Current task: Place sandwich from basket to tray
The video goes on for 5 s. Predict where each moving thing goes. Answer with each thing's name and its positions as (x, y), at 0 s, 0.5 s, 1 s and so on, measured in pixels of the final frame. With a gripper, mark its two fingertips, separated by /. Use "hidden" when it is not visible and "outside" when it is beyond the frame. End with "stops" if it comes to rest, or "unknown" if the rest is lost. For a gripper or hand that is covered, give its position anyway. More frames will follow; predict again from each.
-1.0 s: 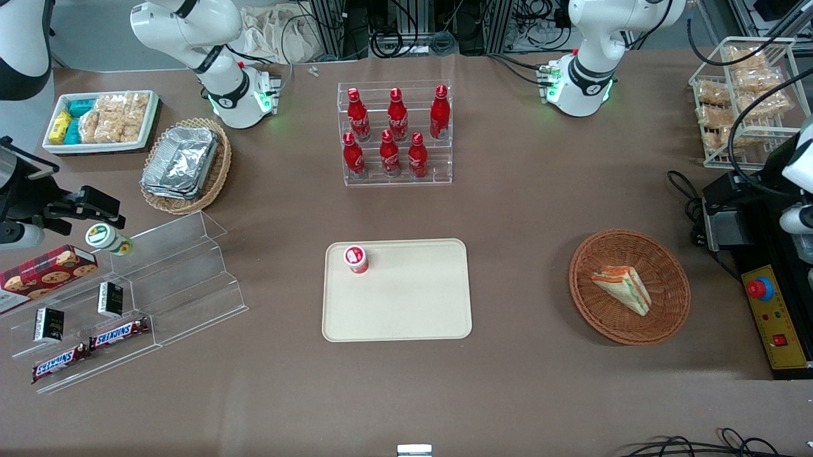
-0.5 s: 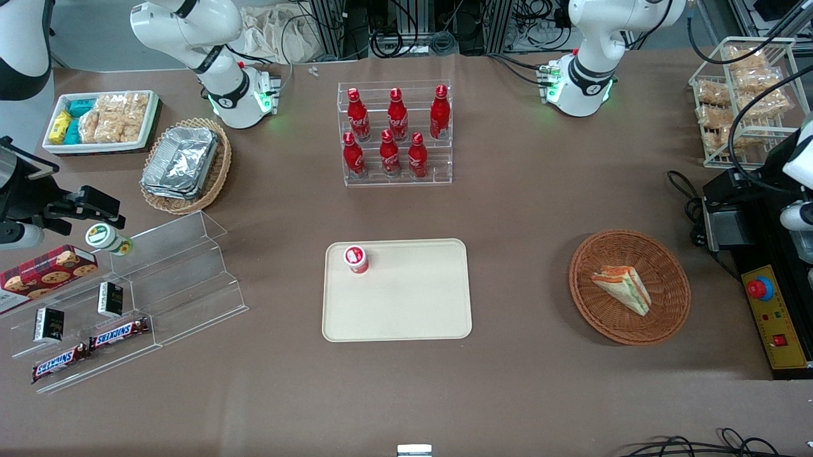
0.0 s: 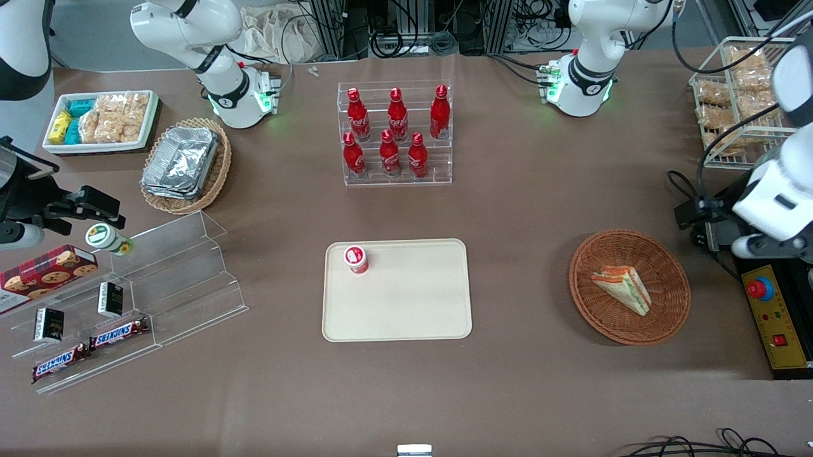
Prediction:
wrapped triangular sandwich: (624, 287) (624, 287) (624, 287) (624, 287) (624, 287) (624, 287) (628, 277) (633, 251) (639, 219) (581, 204) (511, 227)
gripper: (679, 227)/(733, 225) (663, 252)/(707, 248) (650, 276)/(684, 262) (636, 293)/(659, 267) (633, 304)/(649, 276) (625, 302)/(641, 276) (632, 291)/(638, 281) (656, 256)/(661, 248) (650, 227)/(656, 222) (583, 208)/(591, 206) (502, 222)/(510, 222)

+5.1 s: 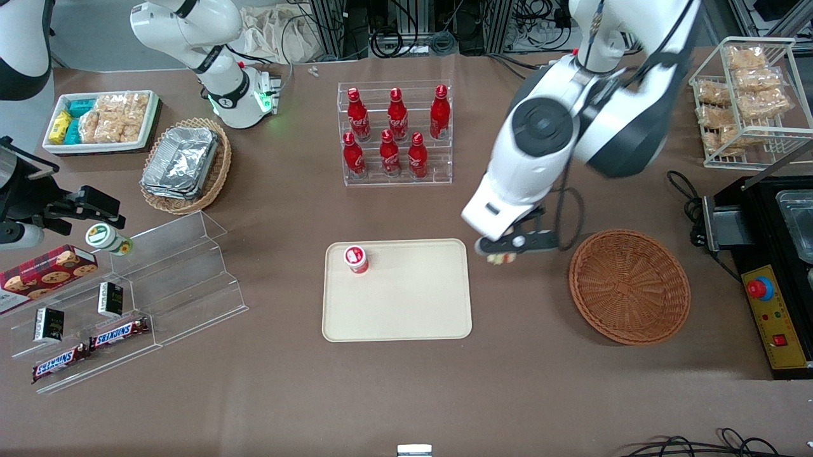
wrapped triangular sandwich: (500, 231) hidden (447, 287) stops
gripper: (491, 230)/(499, 229) (445, 264)/(452, 263) (446, 284)/(452, 284) (440, 286)/(461, 285) (473, 246)/(514, 245) (573, 211)/(625, 210) (637, 198)/(693, 190) (682, 192)/(739, 183) (711, 182)/(769, 175) (707, 183)/(765, 176) (696, 184)/(753, 179)

